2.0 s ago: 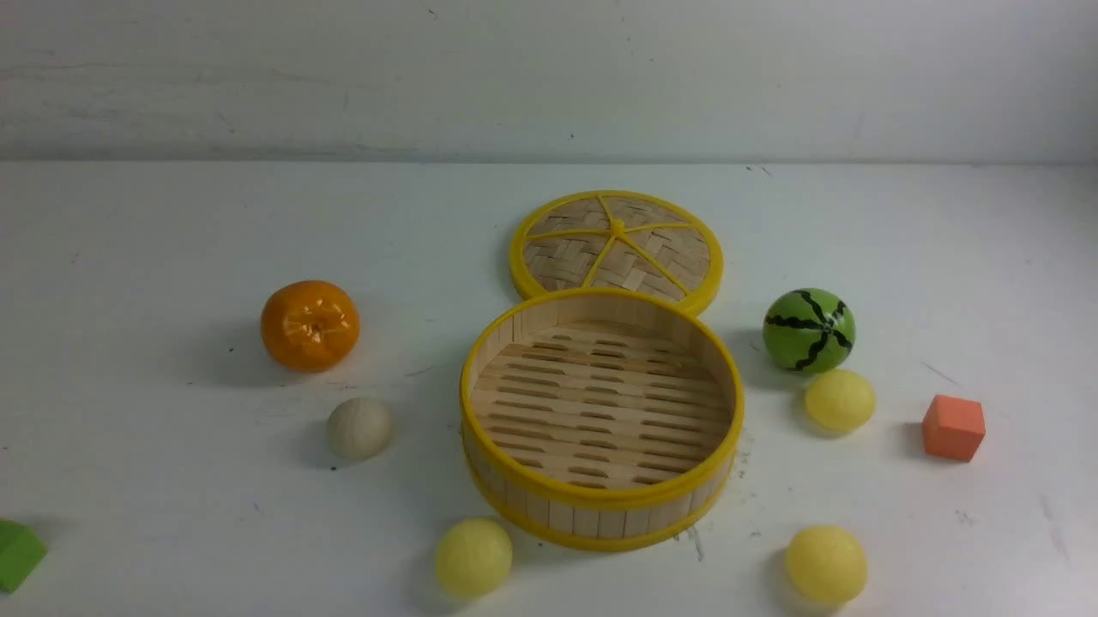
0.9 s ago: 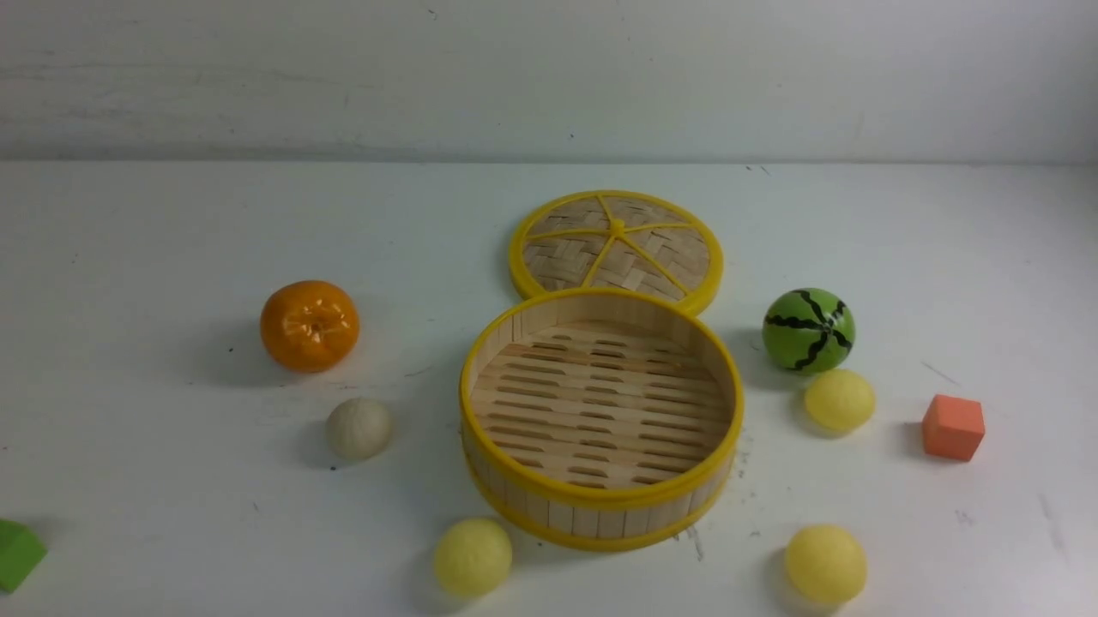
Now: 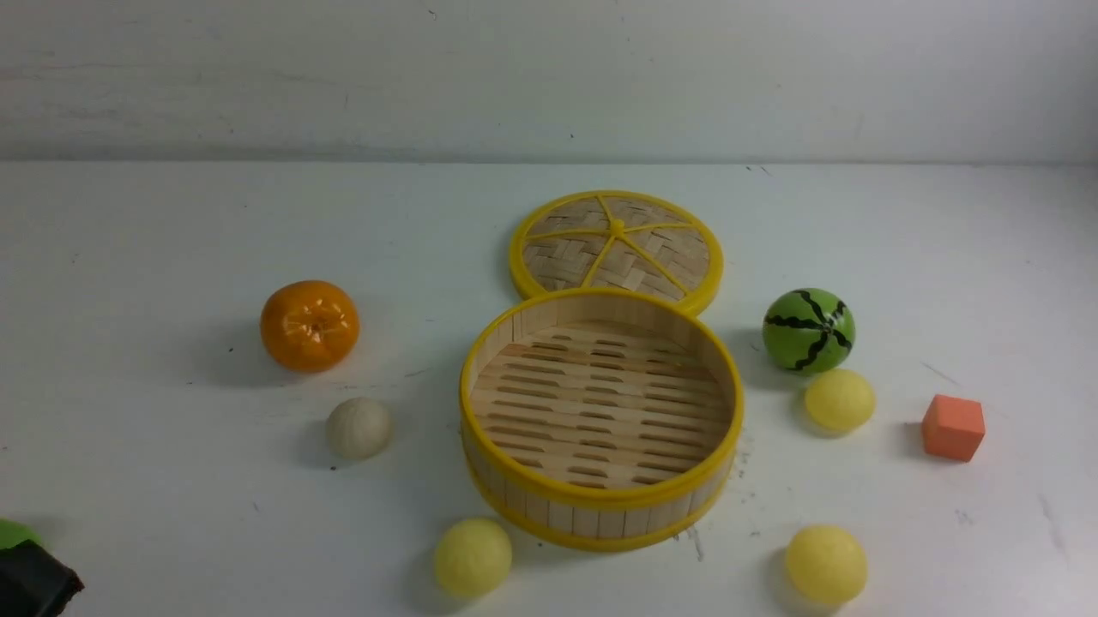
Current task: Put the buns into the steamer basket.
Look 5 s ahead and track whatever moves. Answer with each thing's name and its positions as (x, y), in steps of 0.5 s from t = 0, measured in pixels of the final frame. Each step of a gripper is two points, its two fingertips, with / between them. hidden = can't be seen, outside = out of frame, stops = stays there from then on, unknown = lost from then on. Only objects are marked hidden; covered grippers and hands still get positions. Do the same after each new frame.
robot's left gripper: (31, 568)/(33, 564) (200, 534)/(201, 534) (354, 424)/(354, 424) (335, 393)/(348, 395) (341, 409)/(372, 413) (348, 399)/(377, 404) (354, 396)/(354, 396) (344, 371)/(350, 373) (347, 398)/(379, 404) (341, 413)/(372, 419) (341, 405)/(372, 411)

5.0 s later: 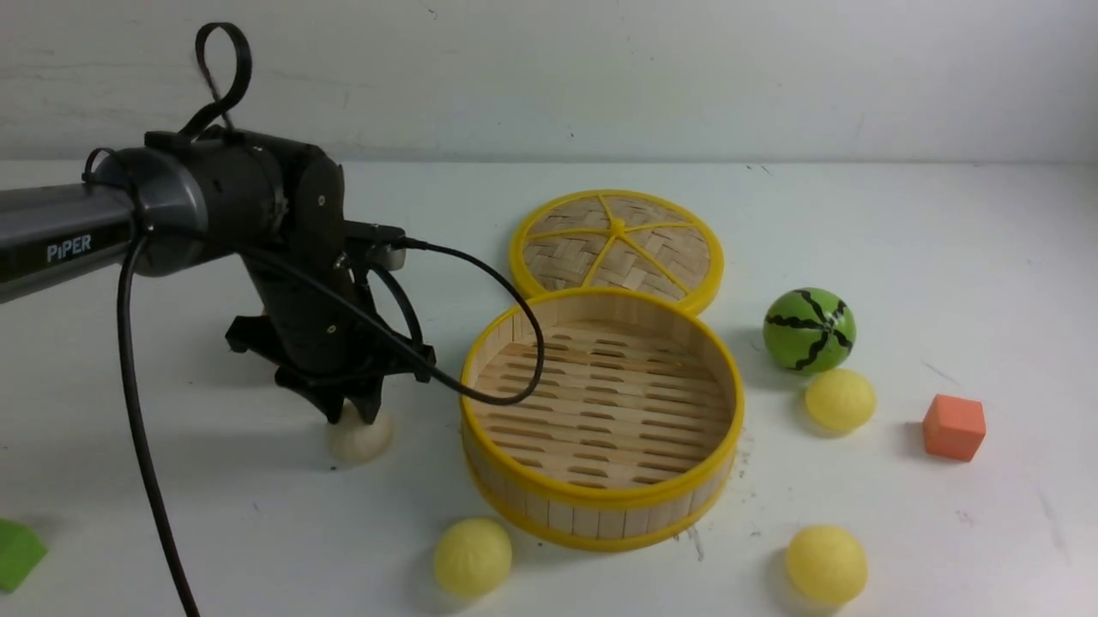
white bun: (359, 434) (360, 438) (415, 405) (550, 324) (556, 340) (554, 350) stops
robot's left gripper: (341, 405)/(372, 411) (346, 420)/(375, 425) (359, 402)/(359, 402) (558, 288)/(558, 288) (545, 334)/(572, 344) (490, 292)/(504, 295) (449, 530)/(473, 541) (460, 526)/(493, 541) (463, 532)/(495, 548) (456, 533)/(488, 550) (459, 520)/(491, 538)

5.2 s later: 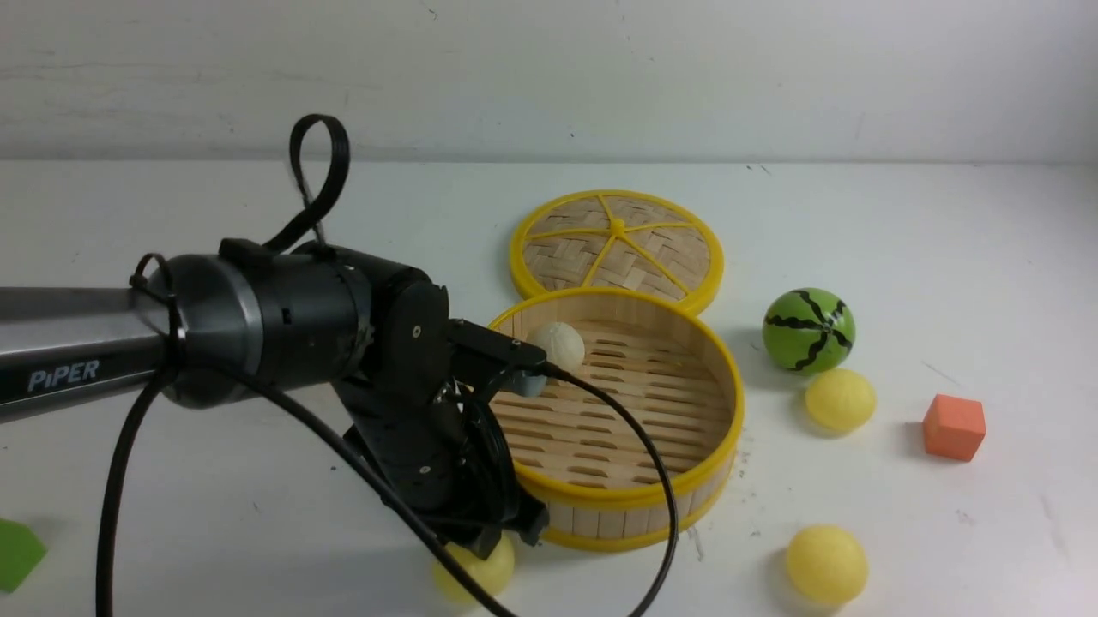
yellow bun: (474, 566) (492, 493) (510, 421) (529, 395) (541, 424) stops
robot's left gripper: (459, 529)/(491, 546) (468, 543)/(484, 551) (446, 539)/(446, 539) (548, 355)/(548, 355) (547, 408)/(555, 412) (517, 291)/(569, 306) (358, 368)/(358, 368) (248, 557)/(248, 557) (249, 568)/(249, 568) stops
robot's right gripper: outside outside outside outside outside outside outside outside outside (947, 567)/(982, 563) (818, 545)/(858, 538)

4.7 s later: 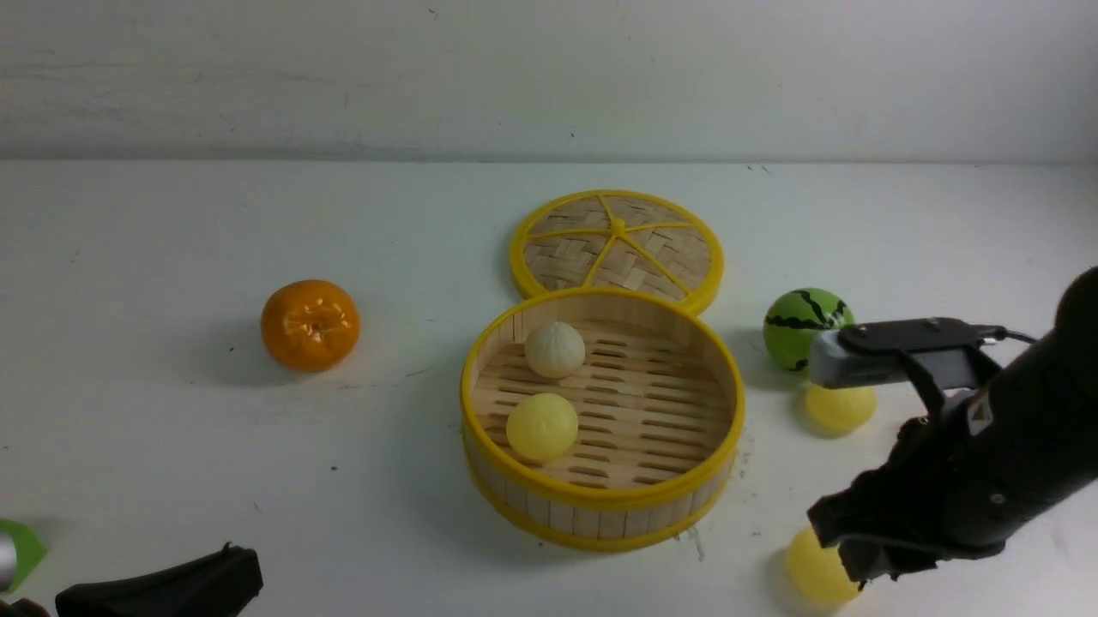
yellow bun: (827, 564) (827, 564) (820, 562) (840, 543) (793, 486) (703, 405) (649, 357) stops
robot's right gripper: (849, 564)/(882, 557) (808, 550)/(847, 543) (802, 545)/(831, 540) (831, 531)/(834, 530) (812, 446)/(815, 445) (654, 327)/(657, 326) (632, 345)/(672, 336) (842, 317)/(873, 312) (833, 378)/(872, 380) (816, 379)/(853, 381) (824, 386)/(850, 387)

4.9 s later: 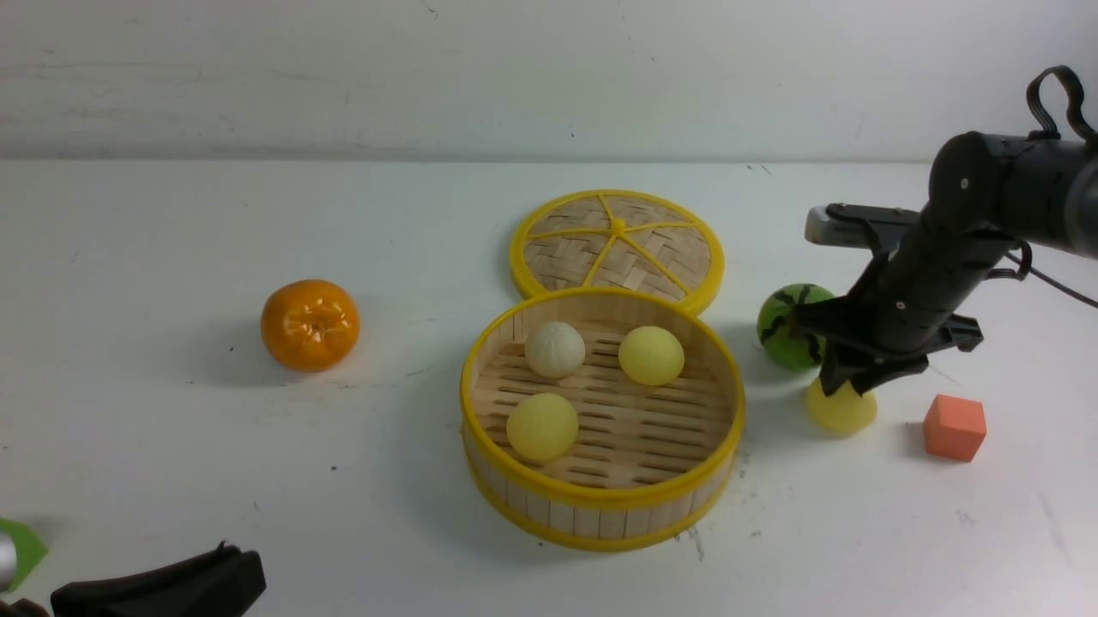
yellow bun: (841, 405) (860, 401) (755, 399) (658, 414) (640, 424) stops
robot's left gripper: (243, 568)/(256, 573) (242, 568)/(257, 574) (242, 568)/(257, 574) (241, 567)/(258, 574) (240, 567)/(259, 575) (239, 567)/(260, 575) (239, 567)/(260, 575) (239, 567)/(260, 575) (240, 575)/(262, 583) (239, 576)/(263, 585) (151, 564)/(177, 569)
robot's right gripper: (823, 384)/(850, 385) (843, 390)/(847, 390) (790, 348)/(793, 348) (648, 395)/(653, 393) (622, 405)/(674, 388) (862, 414)/(880, 411) outside outside outside stops

